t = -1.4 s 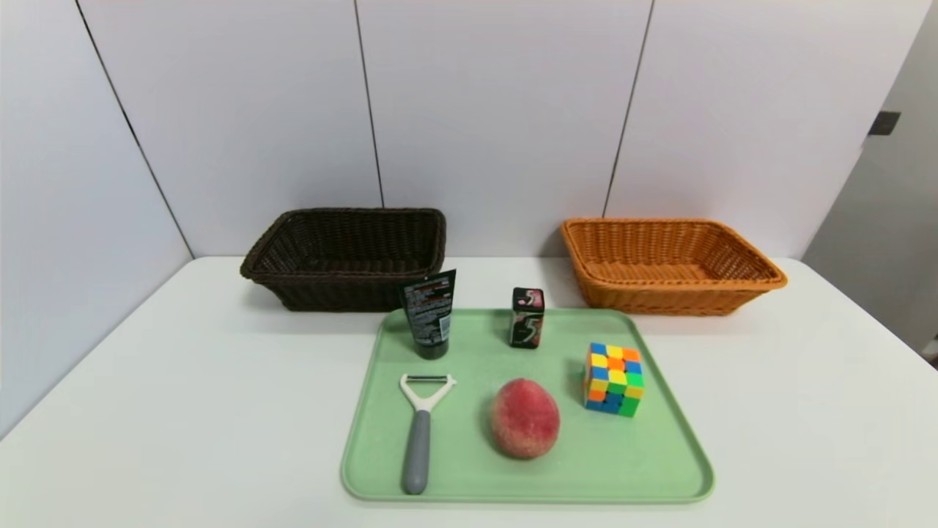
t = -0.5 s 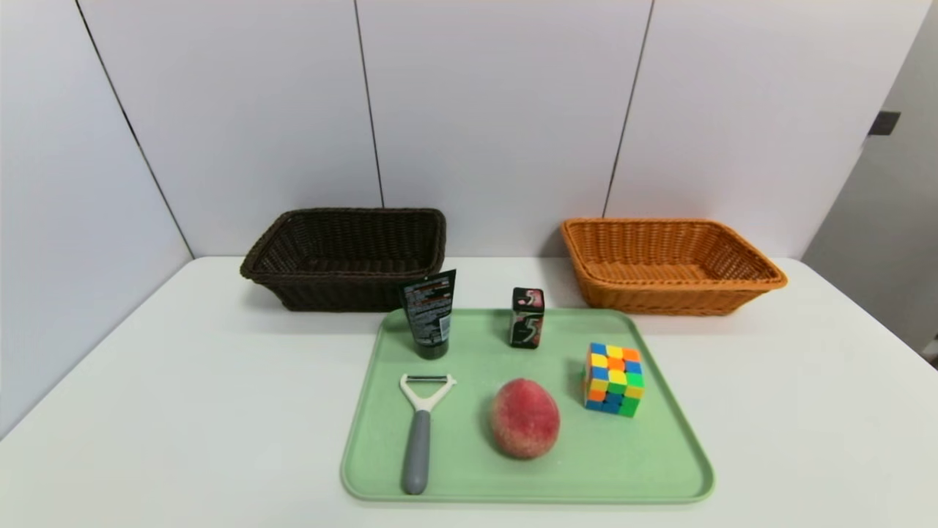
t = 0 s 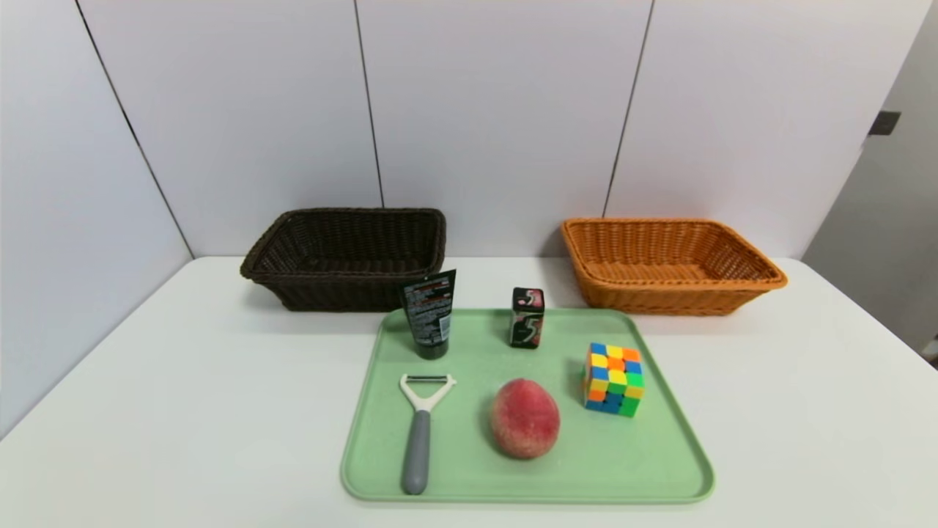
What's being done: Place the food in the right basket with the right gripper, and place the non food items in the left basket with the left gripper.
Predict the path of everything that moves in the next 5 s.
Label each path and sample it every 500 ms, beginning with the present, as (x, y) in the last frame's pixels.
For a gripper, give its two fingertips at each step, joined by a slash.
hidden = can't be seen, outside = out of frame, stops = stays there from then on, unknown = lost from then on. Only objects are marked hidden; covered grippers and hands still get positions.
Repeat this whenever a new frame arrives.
robot's left gripper: outside outside outside/(39, 466) (47, 405)/(138, 360) (47, 455)/(148, 427) (74, 429)/(170, 403) (74, 439)/(170, 414) (77, 443)/(172, 421) (78, 449)/(173, 429) (81, 455)/(176, 435) (84, 460)/(179, 441)
robot's right gripper: outside outside outside (785, 346)/(879, 384) (595, 358)/(708, 384) (507, 405)/(618, 413) (483, 415)/(583, 419) (479, 421)/(572, 427) (483, 424)/(572, 428) (474, 420)/(560, 424) (480, 420)/(556, 423)

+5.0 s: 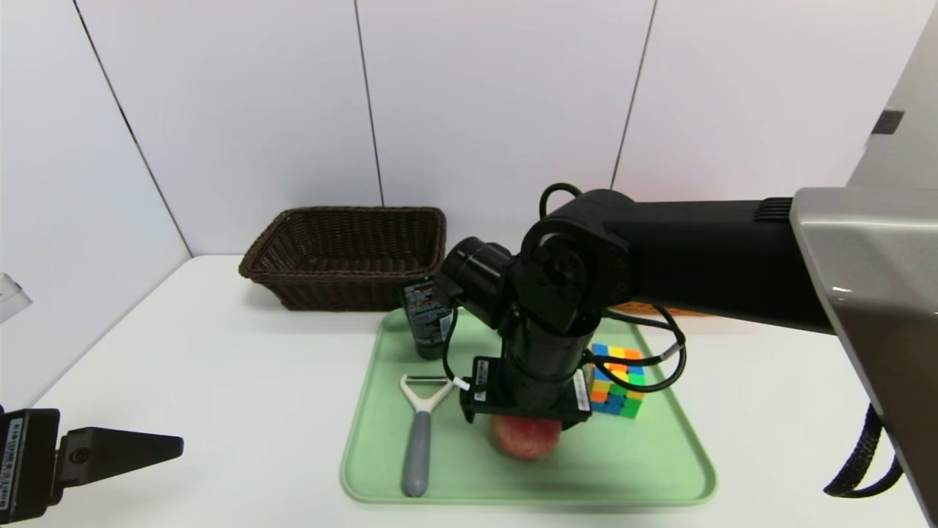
red peach: (525, 418) (539, 383) (553, 348) (600, 277) (692, 180) (660, 209) (639, 241) (634, 253) stops
robot's left gripper: (84, 460)/(179, 441) (88, 467)/(183, 450) (87, 468)/(181, 452) (94, 454)/(186, 438) (106, 446)/(197, 430) (109, 446)/(200, 431) (118, 431)/(207, 416) (128, 428)/(216, 413) (128, 429)/(216, 414) (126, 433)/(214, 418) (126, 441)/(214, 427)
robot's right gripper: (480, 420)/(556, 423) (494, 417)/(550, 420) (500, 387)/(561, 392) (563, 235)/(618, 254) (662, 172)/(707, 191) (638, 200)/(675, 215) (622, 235)/(656, 248) (618, 242)/(659, 256) (621, 217)/(671, 235) (595, 172)/(659, 195) (550, 249)/(629, 261)

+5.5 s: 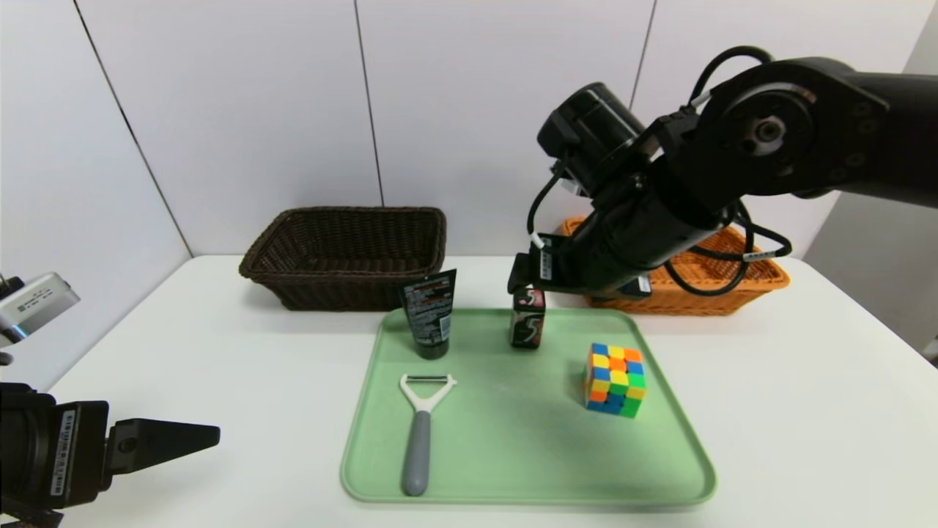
small black gum box: (526, 317) (526, 317) (526, 317) (526, 317) (526, 317) (528, 311) (534, 296) (582, 223) (702, 192) (700, 216) (699, 240)
robot's left gripper: (126, 446)/(215, 431) (127, 450)/(215, 436) (127, 452)/(215, 438) (124, 453)/(213, 440) (122, 455)/(211, 442) (116, 464)/(205, 451) (110, 473)/(199, 461) (108, 471)/(197, 459) stops
robot's right gripper: (516, 293)/(594, 298) (497, 304)/(566, 311) (499, 312)/(565, 320) (496, 304)/(560, 314) (504, 306)/(555, 313) (516, 309)/(543, 313) (519, 283)/(548, 290) (579, 185)/(609, 199) (699, 182)/(728, 192) (708, 221)/(736, 230) (692, 238)/(718, 245)

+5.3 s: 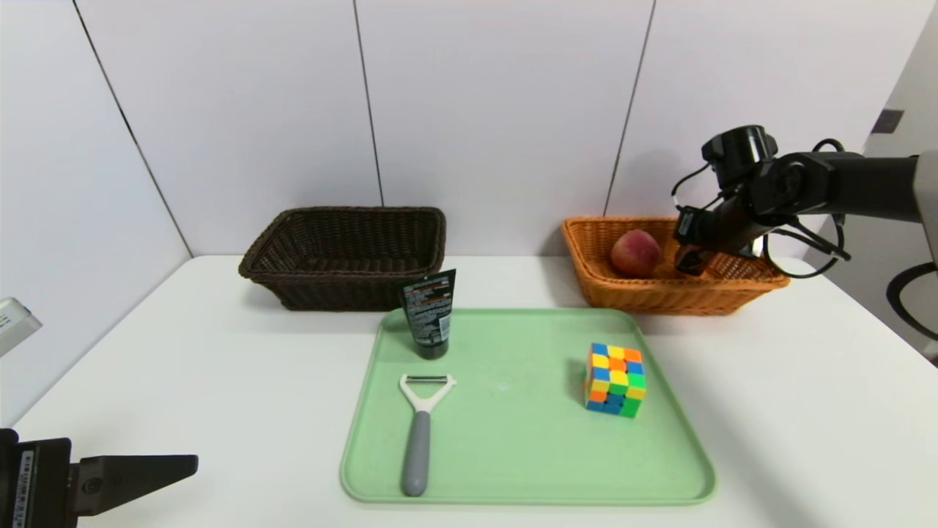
robot's left gripper: (105, 469)/(193, 458) (105, 471)/(193, 460) (101, 474)/(190, 463) (89, 473)/(177, 464) (61, 482)/(148, 487) (71, 463)/(154, 468) (66, 460)/(153, 463) (82, 425)/(175, 420) (153, 332)/(256, 309) (309, 364)/(411, 362) (367, 417)/(468, 431)
robot's right gripper: (688, 242)/(713, 249) (678, 246)/(713, 254) (679, 220)/(732, 232) (698, 166)/(773, 182) (706, 254)/(804, 274) (709, 295)/(811, 313) (772, 349)/(889, 357) (832, 387)/outside (831, 406)/outside (824, 431)/(933, 431) (816, 448)/(923, 452)

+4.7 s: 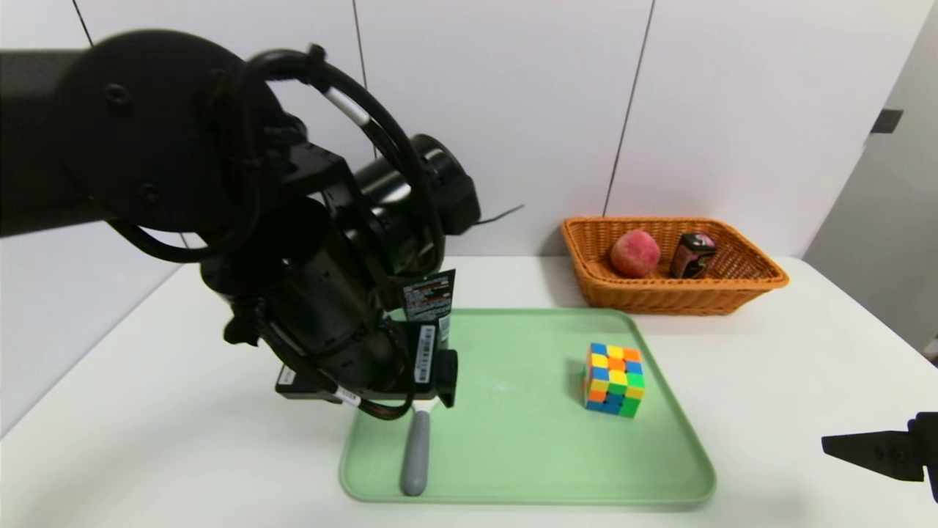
peeler with grey handle: (422, 430) (422, 430) (422, 430) (422, 430) (422, 430) (422, 430) (422, 430) (427, 429) (442, 427) (478, 406) (489, 268)
robot's left gripper: (347, 399)/(450, 401) (377, 415)/(476, 436) (386, 433)/(480, 445) (388, 443)/(480, 453) (383, 452)/(473, 462) (380, 455)/(469, 464) (390, 459)/(461, 467) (419, 465)/(434, 466) (422, 462)/(437, 463) (464, 455)/(481, 457) (495, 306)/(511, 305)
robot's right gripper: (831, 451)/outside (807, 443)/(912, 447) (804, 456)/(906, 459) (788, 440)/(887, 445) (788, 448)/(887, 453) (786, 448)/(885, 452) (787, 454)/(886, 457) (790, 454)/(889, 457) (792, 455)/(891, 457) (792, 467)/(891, 467) (787, 471)/(885, 471)

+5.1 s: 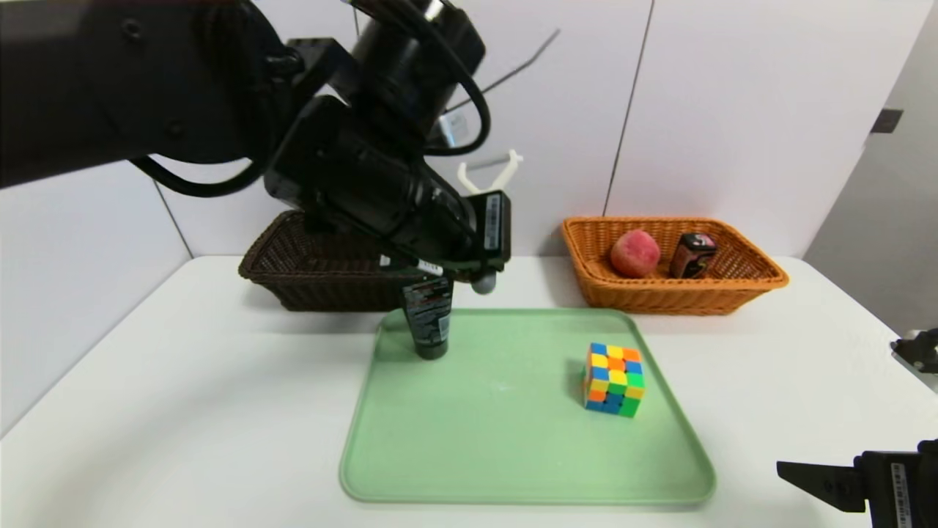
peeler with grey handle: (487, 217) (410, 204) (340, 209) (313, 222) (320, 244) (322, 255) stops
robot's left gripper: (476, 260)/(491, 258) (348, 211)/(360, 208) (320, 231)/(330, 228) (314, 256)/(324, 254) (313, 263)/(328, 260) (300, 263)/(341, 254) (306, 203)/(363, 188) (341, 282)/(401, 277) (335, 317)/(398, 338) (368, 324)/(426, 348) (383, 327)/(438, 356)
robot's right gripper: (784, 470)/(881, 470) (766, 456)/(861, 457) (756, 455)/(850, 457) (751, 456)/(844, 458) (742, 442)/(833, 445) (743, 443)/(835, 446) (737, 439)/(826, 442) (738, 439)/(827, 442) stops

